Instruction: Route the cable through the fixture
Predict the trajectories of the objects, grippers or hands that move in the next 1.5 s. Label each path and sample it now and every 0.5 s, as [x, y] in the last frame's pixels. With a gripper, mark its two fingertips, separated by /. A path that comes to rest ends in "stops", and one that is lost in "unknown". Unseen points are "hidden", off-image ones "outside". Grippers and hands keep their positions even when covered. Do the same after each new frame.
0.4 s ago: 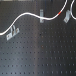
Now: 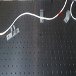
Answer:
robot gripper: [71, 0]/[75, 1] [68, 6]/[72, 8] [61, 9]/[65, 11] [51, 7]/[55, 10]

